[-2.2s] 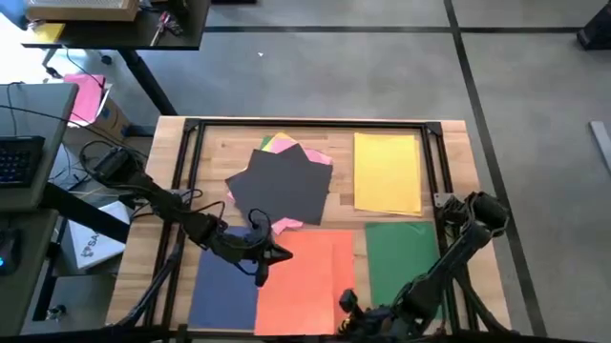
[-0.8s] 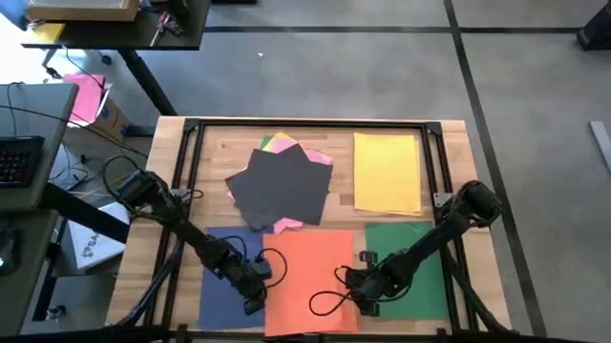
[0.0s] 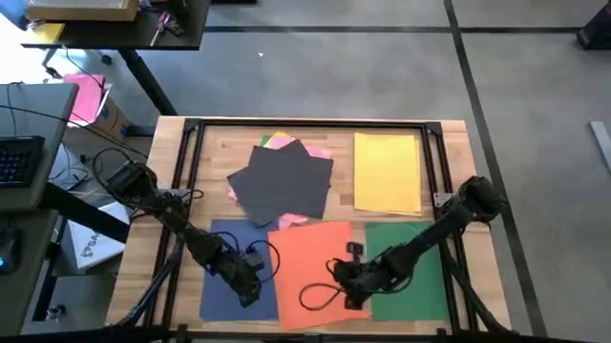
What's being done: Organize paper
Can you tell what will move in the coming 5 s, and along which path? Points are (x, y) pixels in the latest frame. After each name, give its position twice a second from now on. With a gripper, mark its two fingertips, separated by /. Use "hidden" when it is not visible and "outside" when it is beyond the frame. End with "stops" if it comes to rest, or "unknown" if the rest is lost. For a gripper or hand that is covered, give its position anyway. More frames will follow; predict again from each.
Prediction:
blue paper: (242, 269) (237, 272) (232, 275) stops
left gripper: (255, 285)/(258, 279) (247, 285)/(250, 280) (240, 289)/(243, 285) (237, 290)/(241, 286) (245, 285)/(249, 281) (258, 275)/(262, 271) (275, 265)/(277, 259) (278, 267)/(281, 262) (274, 278)/(277, 273) stops
right gripper: (339, 287)/(338, 282) (334, 283)/(333, 278) (332, 282)/(332, 278) (331, 282)/(331, 277) (334, 280)/(334, 275) (344, 272)/(343, 267) (355, 262)/(354, 257) (351, 267)/(349, 262) (355, 278)/(353, 273) (353, 279)/(351, 274) (356, 289)/(354, 284)

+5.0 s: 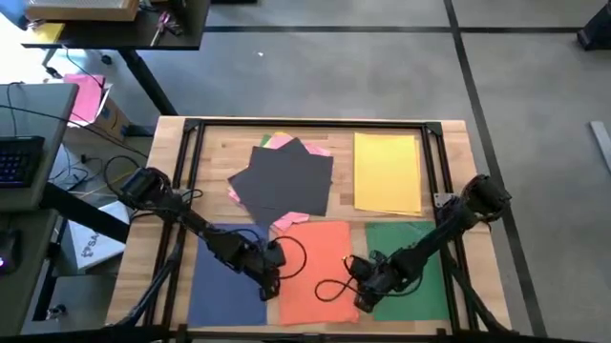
left gripper: (275, 281)/(278, 276) (270, 294)/(273, 290) (271, 293)/(274, 288) (269, 286)/(272, 281) (275, 266)/(278, 261) (275, 263)/(278, 259) (270, 249)/(273, 245) (265, 231)/(267, 226) (259, 228)/(261, 223) (257, 203)/(259, 198) (252, 191)/(254, 187)
right gripper: (356, 289)/(354, 284) (355, 300)/(353, 295) (353, 298)/(351, 294) (352, 294)/(350, 290) (333, 269)/(332, 264) (335, 269)/(334, 265) (326, 250)/(325, 245) (314, 225)/(313, 220) (322, 211)/(322, 207) (328, 208)/(328, 204) (319, 207)/(319, 202)

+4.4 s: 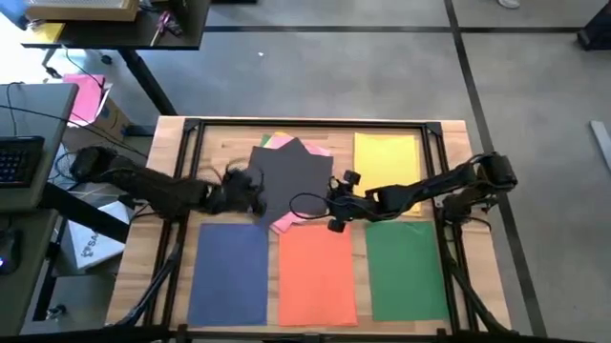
black paper sheet: (288, 180) (288, 180) (288, 180) (289, 180) (295, 176) (302, 170) (304, 168) (306, 168) (311, 169) stops
black paper sheet: (279, 181) (279, 181) (279, 181) (280, 181) (289, 179) (298, 178) (301, 177) (305, 177) (311, 176) stops
pink paper: (282, 182) (282, 182) (282, 182) (282, 182) (291, 179) (300, 176) (303, 175) (305, 175) (308, 174) stops
left gripper: (258, 205)/(260, 200) (253, 194)/(255, 189) (245, 189)/(247, 184) (237, 193)/(240, 189) (245, 193)/(248, 188) (256, 195)/(259, 191) (259, 194)/(261, 190) (260, 196)/(263, 191) (264, 202)/(267, 197) (269, 198)/(272, 193) (280, 200)/(282, 195)
right gripper: (329, 209)/(329, 204) (320, 207)/(320, 202) (315, 207)/(315, 202) (316, 208)/(316, 203) (317, 201)/(318, 196) (322, 193)/(323, 188) (316, 192)/(317, 188) (313, 194)/(314, 189) (319, 194)/(319, 189) (312, 198)/(312, 193) (309, 200)/(309, 195)

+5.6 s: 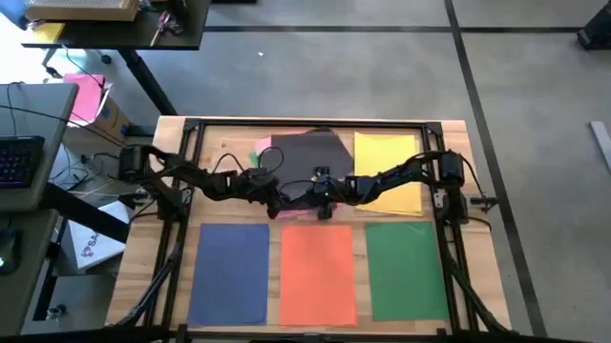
black paper sheet: (310, 167) (307, 168) (305, 170) (305, 170) (305, 170) (307, 166) (307, 166) (307, 166) (308, 167) (309, 175) (310, 183)
left gripper: (284, 203)/(284, 197) (277, 206)/(277, 199) (272, 217)/(276, 206) (276, 217)/(279, 205) (279, 213)/(282, 203) (280, 210)/(282, 202) (289, 208)/(290, 201) (291, 208)/(292, 202) (293, 208)/(293, 203) (294, 210)/(294, 206) (295, 212)/(295, 208)

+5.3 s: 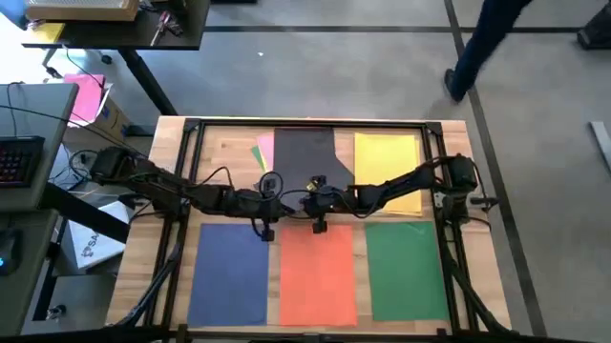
black paper sheet: (310, 188) (311, 196) (310, 198) (287, 192) (257, 182) (238, 176) (233, 172) (231, 171) (239, 172) (237, 171) (231, 170)
left gripper: (295, 212)/(295, 210) (284, 221)/(284, 217) (283, 220)/(283, 216) (271, 217)/(271, 214) (253, 216)/(255, 213) (242, 213)/(244, 210) (239, 209)/(240, 207) (238, 208)/(240, 205) (243, 209)/(245, 206) (240, 208)/(242, 205) (235, 207)/(237, 204)
right gripper: (302, 205)/(301, 199) (301, 209)/(300, 204) (302, 209)/(301, 204) (310, 210)/(309, 205) (319, 211)/(319, 205) stops

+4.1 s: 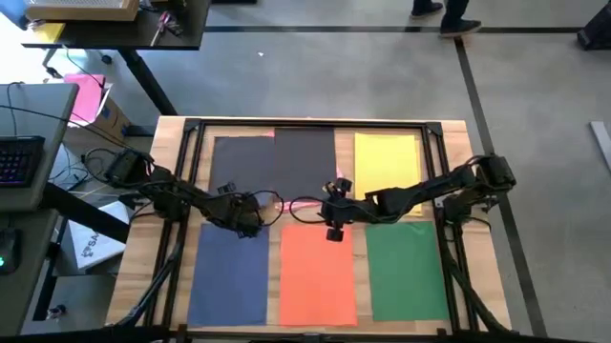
black paper sheet: (305, 164) (305, 164) (305, 164) (305, 164) (305, 164) (305, 164) (305, 164) (305, 169) (303, 177) (301, 183) (295, 184)
left gripper: (244, 210)/(246, 207) (238, 208)/(240, 205) (235, 207)/(237, 204) (234, 206)/(238, 204) (236, 208)/(240, 203) (251, 214)/(252, 202) (264, 214)/(264, 202) (267, 214)/(267, 202) (278, 217)/(278, 205) (289, 218)/(289, 210) (291, 217)/(291, 213)
right gripper: (323, 212)/(323, 207) (323, 212)/(323, 207) (323, 212)/(323, 207) (323, 212)/(323, 207) (323, 213)/(323, 207) (320, 208)/(320, 203) (320, 197)/(320, 192) (321, 199)/(321, 194) (320, 206)/(320, 201) stops

